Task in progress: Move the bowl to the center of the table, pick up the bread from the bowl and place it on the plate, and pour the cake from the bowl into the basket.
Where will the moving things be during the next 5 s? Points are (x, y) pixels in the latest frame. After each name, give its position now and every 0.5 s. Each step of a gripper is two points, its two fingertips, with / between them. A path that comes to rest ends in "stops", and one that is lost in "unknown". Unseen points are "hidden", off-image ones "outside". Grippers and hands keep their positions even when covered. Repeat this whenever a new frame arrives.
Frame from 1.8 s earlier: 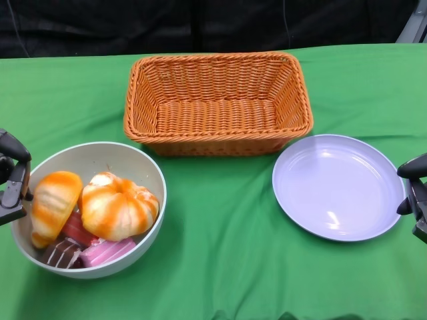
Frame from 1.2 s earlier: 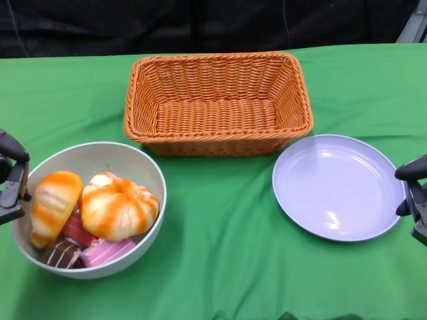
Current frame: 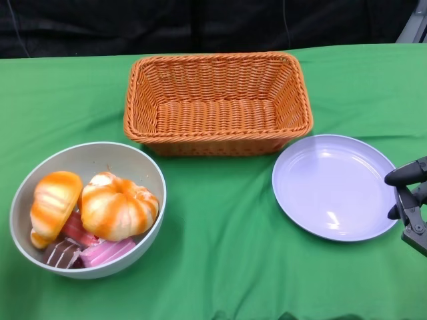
pale gray-green bowl: (89, 209) (89, 209) (91, 210) (95, 210) (118, 212) (145, 214) (173, 213) (206, 206) (221, 201) (226, 199) (225, 200)
orange-striped croissant: (119, 206) (119, 206) (121, 206) (125, 207) (145, 207) (169, 207) (193, 204) (217, 197) (227, 190) stops
orange-striped croissant: (55, 209) (55, 209) (57, 209) (62, 211) (85, 217) (113, 223) (141, 226) (177, 223) (198, 219) (204, 218) (203, 219)
brown chocolate cake slice: (62, 253) (62, 253) (64, 253) (69, 254) (97, 259) (131, 263) (167, 263) (213, 254) (236, 246) (244, 243) (241, 244)
pink cake slice with cherry: (108, 251) (108, 251) (110, 251) (116, 252) (142, 251) (172, 251) (202, 247) (236, 234) (252, 224) (258, 220) (256, 218)
salmon striped cake slice: (79, 229) (79, 229) (81, 230) (86, 230) (110, 235) (139, 240) (170, 241) (204, 234) (219, 230) stops
left gripper: outside outside outside (24, 193)/(21, 152) (45, 206)/(44, 163) (71, 222)/(72, 177) (101, 231)/(106, 187) (141, 241)/(145, 198) (160, 239)/(164, 195) (154, 221)/(160, 182) (133, 193)/(142, 161)
right gripper: (398, 187)/(385, 179) (391, 185)/(378, 177) (385, 184)/(373, 176) (379, 185)/(368, 177) (374, 184)/(363, 176) (369, 183)/(358, 175) (367, 184)/(355, 176) (362, 185)/(353, 177) (362, 185)/(353, 177) (359, 190)/(349, 179) (352, 197)/(343, 184)

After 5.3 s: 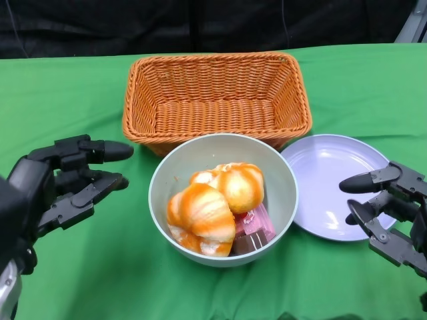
orange-striped croissant: (229, 189) (229, 189) (229, 189) (229, 189) (228, 188) (226, 187) (224, 187) (224, 187) (222, 185) (222, 175) (236, 156)
left gripper: (122, 177)/(133, 151) (89, 179)/(106, 174) (78, 181)/(97, 179) (61, 196)/(80, 193) (53, 189)/(67, 184) (52, 192)/(67, 187) (52, 192)/(67, 187) (51, 193)/(65, 189) (51, 195)/(66, 191) (52, 196)/(68, 192) (54, 197)/(69, 193)
right gripper: (349, 201)/(339, 186) (313, 215)/(293, 169) (269, 216)/(244, 153) (245, 212)/(222, 159) (242, 227)/(217, 179) (231, 224)/(209, 175) (233, 213)/(214, 163) (234, 221)/(212, 169) (229, 208)/(205, 164) (220, 194)/(205, 156) (230, 180)/(221, 138)

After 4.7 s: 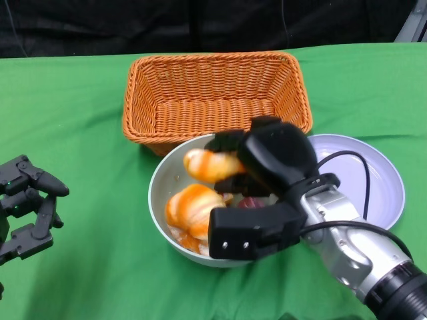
orange-striped croissant: (222, 167) (248, 148) (295, 146) (331, 150) (335, 147) (318, 162) (312, 181) (313, 189) stops
left gripper: (53, 196)/(69, 192) (55, 197)/(70, 194) (55, 197)/(69, 194) (49, 196)/(63, 192) (45, 197)/(58, 193) (46, 198)/(59, 194) (46, 198)/(60, 195) (46, 198)/(61, 194) (48, 199)/(62, 195) (50, 199)/(63, 196) (55, 202)/(66, 198)
right gripper: (215, 187)/(206, 147) (242, 174)/(235, 129) (289, 174)/(284, 127) (322, 174)/(322, 131) (324, 167)/(328, 129) (317, 179)/(312, 144) (312, 214)/(308, 156) (313, 222)/(309, 154) (320, 205)/(310, 133) (304, 199)/(290, 119) (274, 218)/(246, 141)

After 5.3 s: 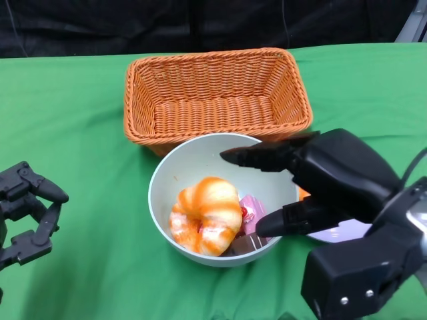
orange-striped croissant: (207, 217) (207, 217) (207, 217) (206, 217) (206, 218) (204, 213) (204, 190) (204, 167) (256, 168) (309, 170) (349, 176)
left gripper: (57, 203)/(68, 199) (59, 203)/(70, 200) (61, 202)/(76, 199) (61, 203)/(77, 200) (60, 203)/(78, 201) (62, 204)/(80, 201) (62, 204)/(79, 202) (62, 205)/(78, 203) (59, 201)/(75, 199) (55, 197)/(72, 195) (50, 196)/(66, 194)
right gripper: (256, 229)/(220, 155) (238, 237)/(194, 173) (236, 233)/(185, 180) (229, 245)/(184, 200) (223, 255)/(183, 216) (218, 247)/(183, 217) (213, 223)/(187, 196) (207, 199)/(191, 176) (258, 200)/(245, 175) (309, 201)/(299, 175) (341, 196)/(335, 172)

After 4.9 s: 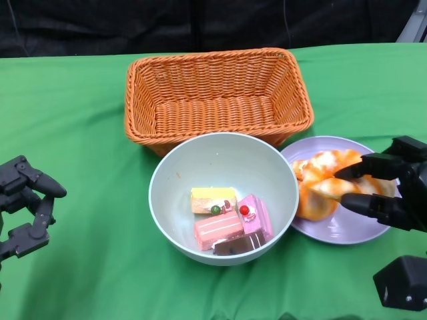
orange-striped croissant: (348, 177) (351, 172) (335, 175) (338, 177) (336, 170) (336, 163) (347, 170) (358, 164) (354, 172) stops
left gripper: (50, 196)/(66, 193) (49, 198)/(64, 195) (49, 198)/(64, 195) (49, 198)/(64, 195) (47, 198)/(62, 195) (45, 198)/(60, 195) (45, 198)/(59, 195) (44, 199)/(59, 195) (44, 199)/(59, 195) (45, 198)/(60, 195) (65, 201)/(76, 186)
right gripper: (341, 200)/(334, 175) (341, 182)/(339, 159) (322, 177)/(319, 160) (326, 188)/(319, 170) (329, 191)/(320, 163) (331, 189)/(321, 155) (340, 203)/(334, 163) (344, 194)/(348, 151) (343, 190)/(341, 142) (325, 180)/(315, 135) (326, 181)/(314, 160)

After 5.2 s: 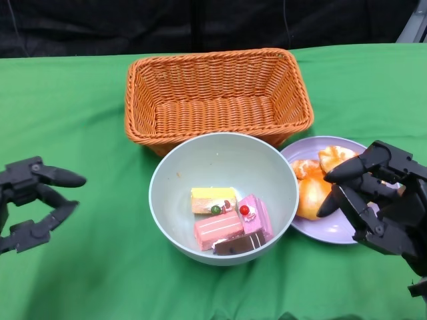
pale gray-green bowl: (224, 200) (224, 200) (224, 200) (224, 200) (224, 200) (227, 198) (229, 195) (229, 195) (228, 195) (236, 199) (242, 202)
brown chocolate cake slice: (240, 244) (240, 244) (240, 244) (240, 244) (240, 244) (244, 242) (247, 239) (247, 239) (247, 239) (260, 231) (269, 227)
pink cake slice with cherry: (256, 217) (256, 217) (256, 217) (256, 217) (256, 217) (257, 214) (259, 211) (259, 211) (259, 212) (266, 214) (271, 215)
salmon striped cake slice: (219, 230) (219, 230) (219, 230) (219, 230) (219, 230) (222, 228) (224, 226) (224, 226) (224, 226) (232, 228) (237, 229)
yellow cake slice: (213, 201) (213, 201) (213, 201) (213, 201) (213, 201) (215, 199) (216, 198) (216, 198) (216, 198) (224, 203) (229, 207)
left gripper: (77, 203)/(86, 181) (126, 249)/(159, 191) (150, 240)/(196, 200) (158, 242)/(201, 216) (164, 244)/(199, 232) (171, 250)/(204, 240) (179, 252)/(211, 243) (181, 255)/(216, 244) (183, 257)/(208, 243) (190, 256)/(210, 229) (193, 256)/(211, 221)
right gripper: (334, 186)/(324, 178) (345, 189)/(336, 181) (348, 186)/(340, 178) (346, 187)/(337, 179) (342, 189)/(334, 181) stops

